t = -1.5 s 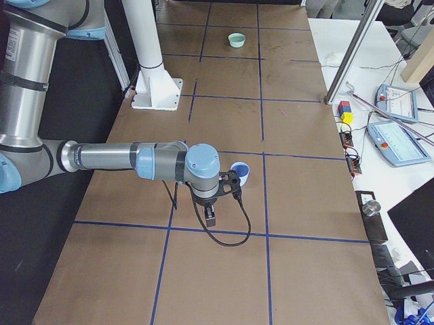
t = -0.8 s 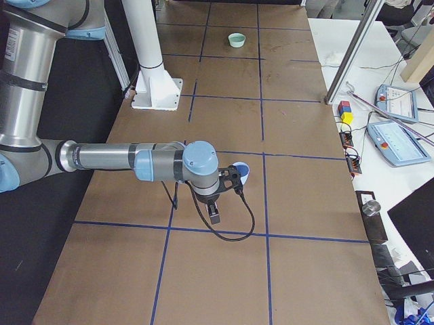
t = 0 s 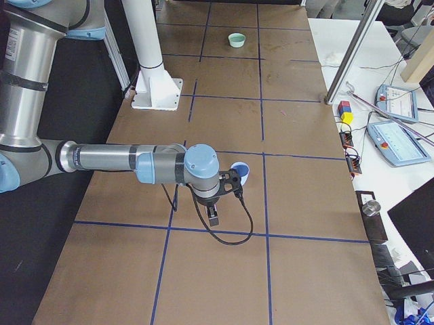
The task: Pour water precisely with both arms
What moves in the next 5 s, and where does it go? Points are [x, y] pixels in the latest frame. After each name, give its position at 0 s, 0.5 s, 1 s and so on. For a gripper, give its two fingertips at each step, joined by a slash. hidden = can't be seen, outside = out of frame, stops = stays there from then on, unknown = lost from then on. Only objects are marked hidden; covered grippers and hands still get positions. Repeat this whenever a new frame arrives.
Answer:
light green bowl: [237, 40] [237, 40] [237, 40] [237, 40] [237, 40] [237, 40] [237, 40] [238, 41] [239, 44] [238, 55] [236, 67]
robot's left gripper: outside outside outside [236, 10]/[236, 15] [239, 24]/[239, 30] [239, 30]/[239, 36] [238, 34]/[238, 37] [238, 36]/[238, 36] [241, 37]/[241, 37] [244, 44]/[244, 44] [239, 59]/[239, 59]
robot's right gripper: [208, 198]/[213, 221] [208, 196]/[214, 219] [209, 192]/[215, 215] [211, 190]/[218, 212] stops

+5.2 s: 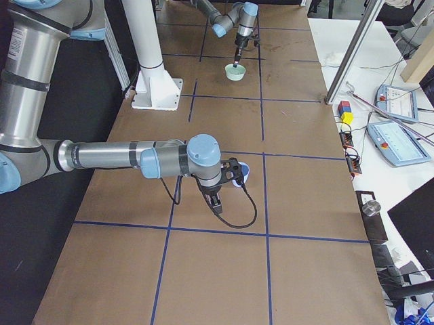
light green bowl: [235, 72] [236, 84] [236, 92] stops
robot's left gripper: [236, 67]/[236, 67] [236, 82]/[236, 82] [236, 88]/[236, 88] [236, 88]/[236, 88] [236, 88]/[236, 88] [236, 86]/[236, 88] [236, 78]/[237, 83] [235, 69]/[236, 73] [236, 64]/[237, 68] [237, 60]/[237, 64] [236, 57]/[237, 61]
robot's right gripper: [209, 188]/[216, 210] [209, 188]/[216, 210] [209, 188]/[216, 210] [209, 188]/[216, 210] [209, 188]/[216, 209] [209, 183]/[217, 205] [213, 176]/[218, 197] [218, 163]/[222, 183] [220, 155]/[221, 173] [217, 159]/[217, 175] [218, 160]/[218, 177]

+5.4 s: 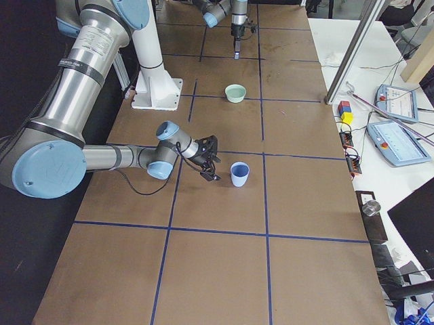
robot's left gripper: [236, 56]/[237, 60] [237, 55]/[237, 59] [237, 54]/[238, 58] [238, 53]/[238, 57] [238, 51]/[238, 55] [238, 49]/[239, 53] stops
robot's right gripper: [219, 163]/[219, 179] [221, 165]/[220, 181] [224, 168]/[223, 184] [227, 167]/[226, 183] [228, 168]/[228, 184] [229, 169]/[229, 183] [229, 169]/[229, 184] [233, 169]/[233, 184] [236, 169]/[235, 184] [238, 169]/[237, 184] [240, 169]/[239, 183]

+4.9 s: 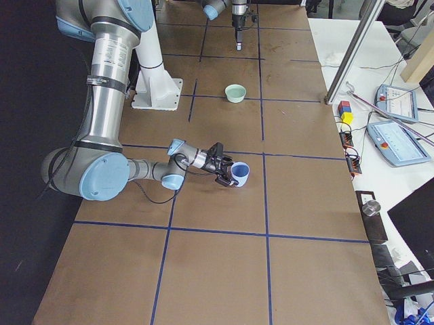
blue cup: [239, 174] [240, 174] [241, 173] [242, 169] [246, 155] [249, 141] [248, 122] [244, 101] [243, 97] stops
robot's right gripper: [239, 169]/[238, 184] [241, 168]/[240, 183] [241, 169]/[241, 183] [244, 170]/[243, 182] [246, 164]/[247, 175] [249, 142]/[252, 152] [248, 118]/[251, 127] [244, 99]/[247, 106] [240, 91]/[243, 94] [241, 94]/[244, 96] [241, 97]/[245, 96]

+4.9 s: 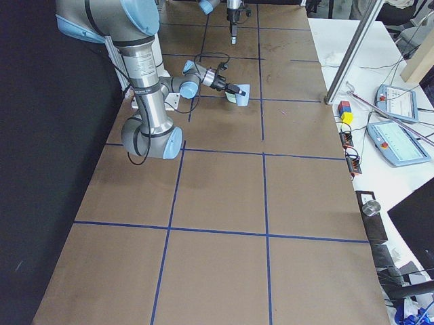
blue cup: [242, 95] [242, 92] [243, 90] [243, 88] [242, 86] [241, 84] [241, 83] [241, 82] [241, 83] [241, 86] [240, 94]
robot's right gripper: [241, 96]/[245, 95] [242, 96]/[246, 93] [242, 95]/[246, 89] [242, 95]/[246, 86] [242, 93]/[245, 82] [242, 92]/[245, 80] [242, 92]/[245, 79] [242, 89]/[245, 77] [241, 88]/[245, 80] [241, 88]/[245, 86] [240, 95]/[243, 100]

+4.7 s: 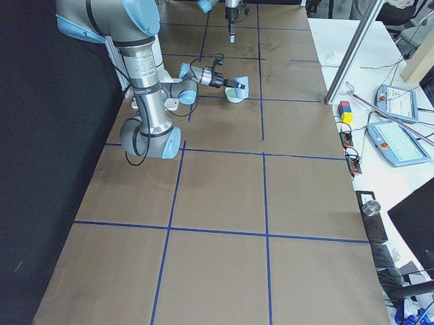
blue cup: [241, 87] [239, 100] [238, 116] [239, 139] [239, 163] [239, 180] stops
robot's right gripper: [240, 90]/[244, 91] [240, 100]/[242, 107] [241, 117]/[242, 128] [243, 143]/[244, 155] [243, 166]/[242, 179] [241, 176]/[241, 191] [242, 177]/[241, 191] [243, 177]/[242, 191] [242, 174]/[241, 191] [243, 170]/[242, 187] [243, 162]/[243, 179]

